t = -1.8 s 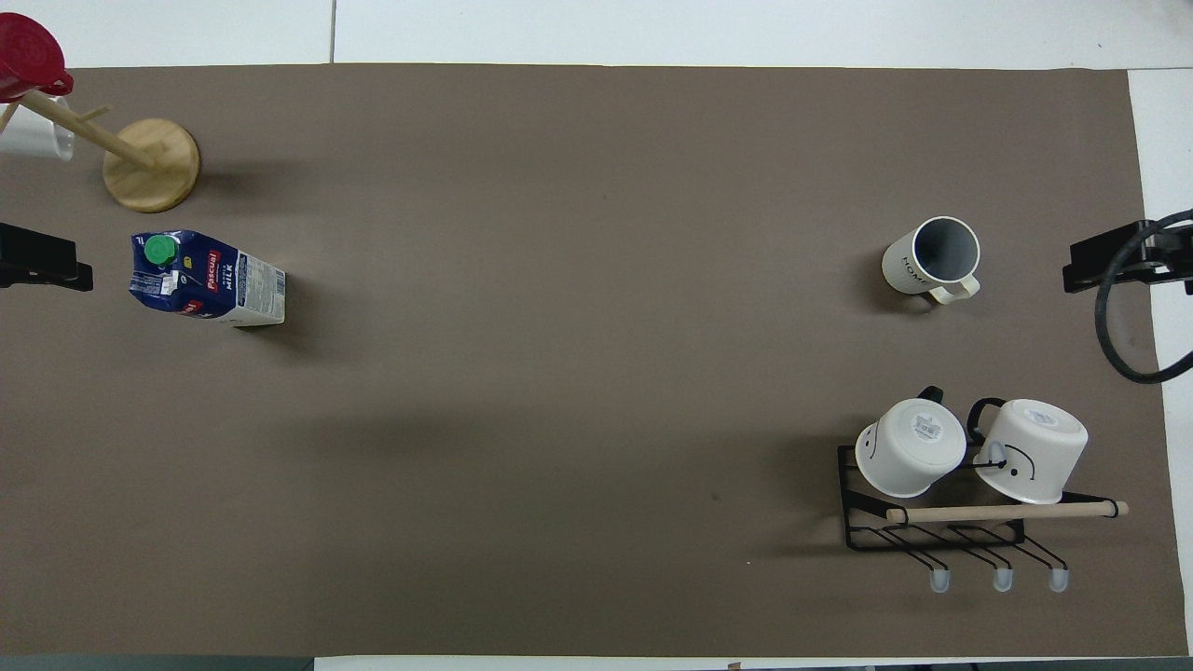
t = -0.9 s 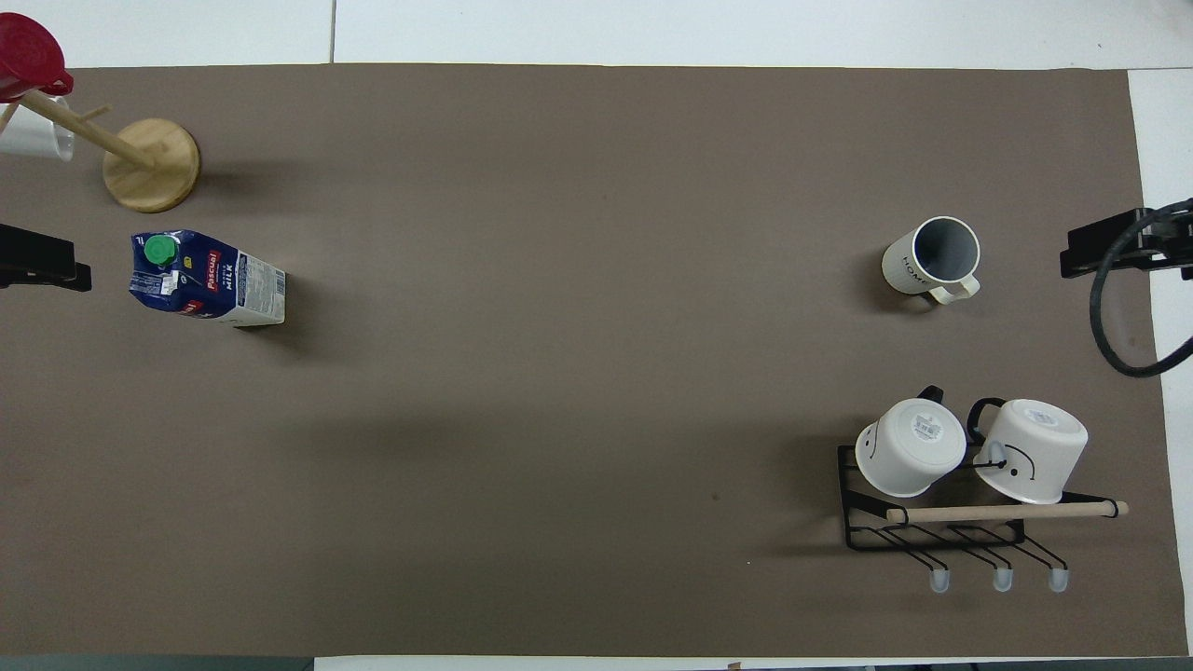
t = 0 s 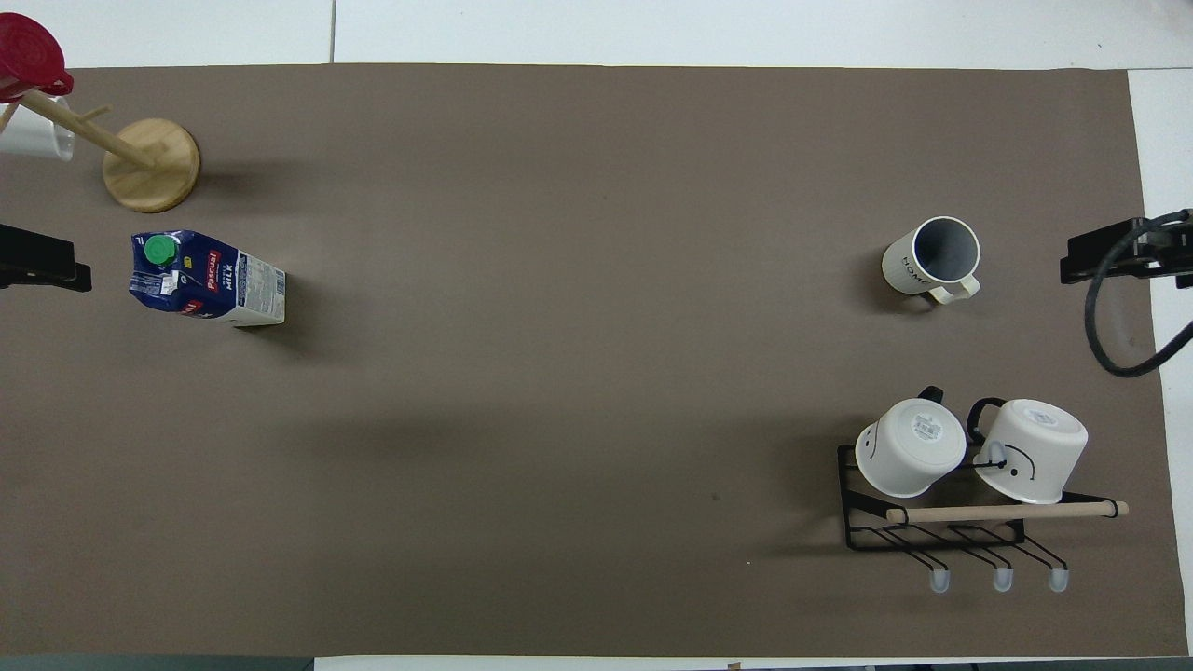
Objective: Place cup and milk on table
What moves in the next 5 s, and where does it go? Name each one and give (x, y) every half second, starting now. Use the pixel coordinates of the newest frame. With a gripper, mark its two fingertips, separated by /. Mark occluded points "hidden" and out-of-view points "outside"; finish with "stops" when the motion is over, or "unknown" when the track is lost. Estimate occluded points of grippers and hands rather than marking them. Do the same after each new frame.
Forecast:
white mug with grey interior: (932, 259) (932, 259) (932, 259) (932, 259) (932, 259) (900, 244) (769, 255) (668, 291) (669, 297) stops
robot's left gripper: (76, 278)/outside (77, 278)/outside (79, 279)/outside (79, 280)/outside (79, 281)/outside (81, 283)/outside (82, 286)/outside (105, 278)/(8, 294) (144, 283)/(56, 298) (178, 265)/(96, 279) (205, 261)/(133, 271)
robot's right gripper: (1175, 276)/(1067, 272) (1167, 239)/(1068, 251) (1054, 198)/(979, 217) (1001, 215)/(937, 235) (969, 243)/(944, 251) (933, 231)/(930, 231) (806, 246)/(803, 246) (702, 289)/(699, 289) (710, 303)/(707, 303) (703, 296)/(700, 296) (732, 293)/(692, 292)

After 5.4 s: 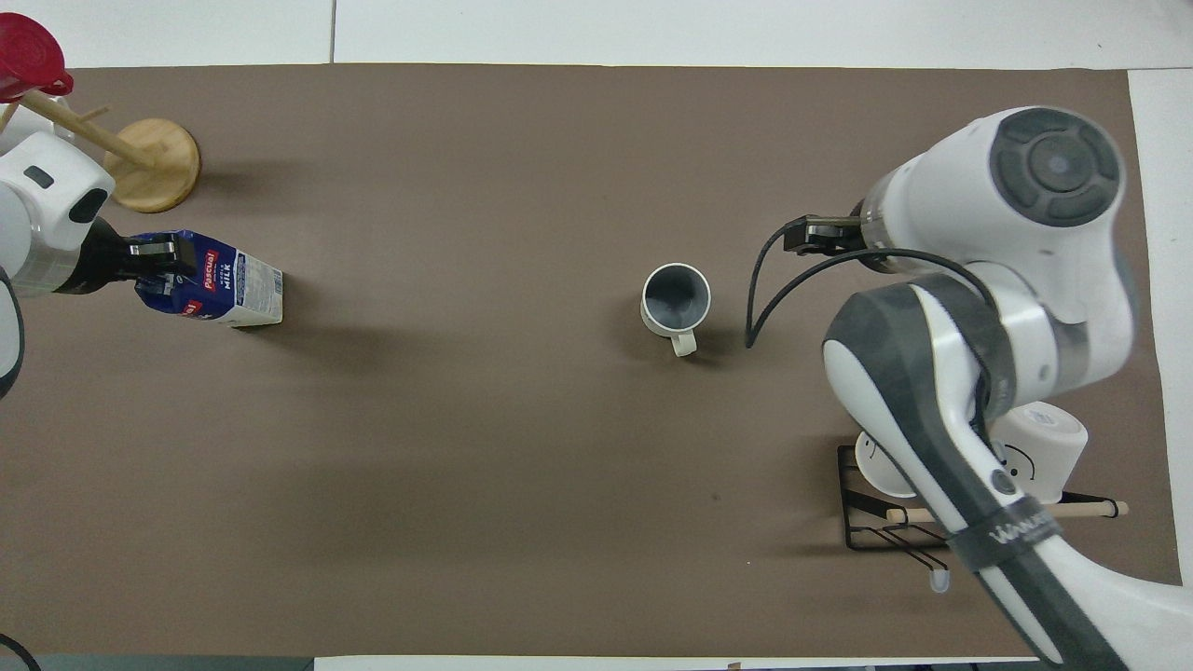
blue milk carton with green cap: (207, 280) (246, 256) (406, 270) (516, 277) (568, 279) (586, 285) (595, 288) stops
robot's left gripper: (187, 264)/(149, 269) (220, 240)/(184, 247) (412, 259)/(376, 267) (535, 270)/(501, 277) (576, 269)/(542, 275) (590, 273)/(556, 279) (600, 280)/(566, 285) (611, 281)/(558, 289) (631, 269)/(551, 283) (599, 255)/(515, 274) (382, 199)/(299, 220)
robot's right gripper: (877, 253)/(798, 247) (1068, 247)/(971, 238) outside/(1103, 271) outside/(1096, 275) (1187, 274)/(1071, 271) stops

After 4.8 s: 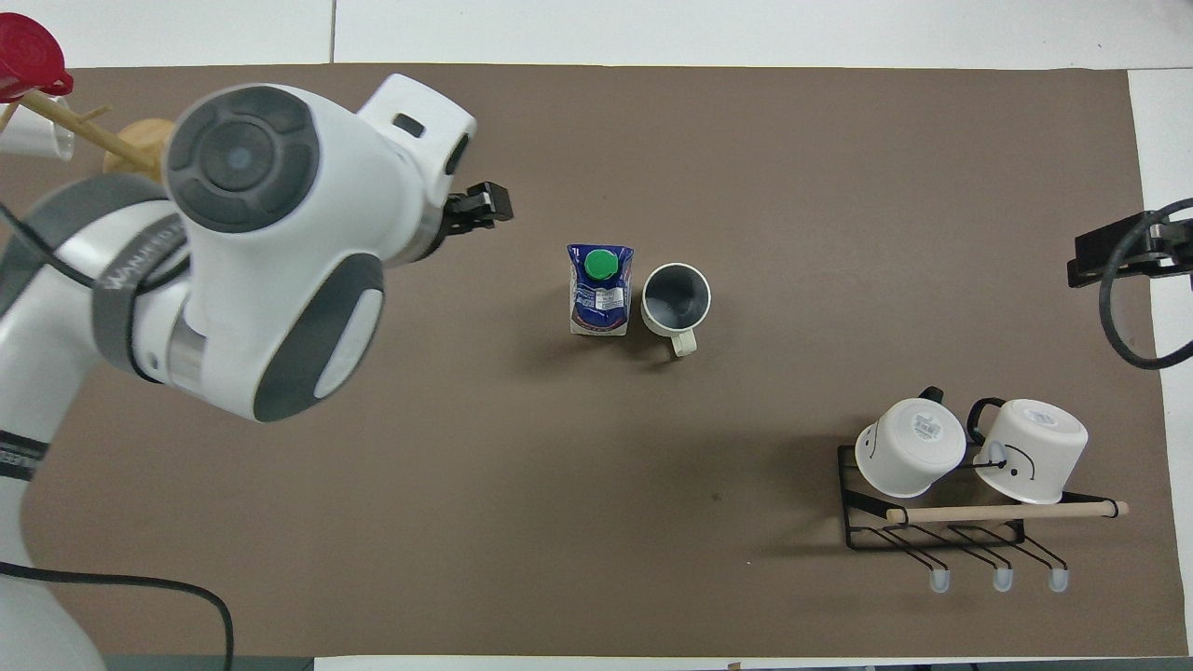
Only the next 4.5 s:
robot's left gripper: (490, 218)/(406, 241) (250, 213)/(162, 224) (128, 224)/(32, 235) (87, 225)/outside (64, 245)/outside stops

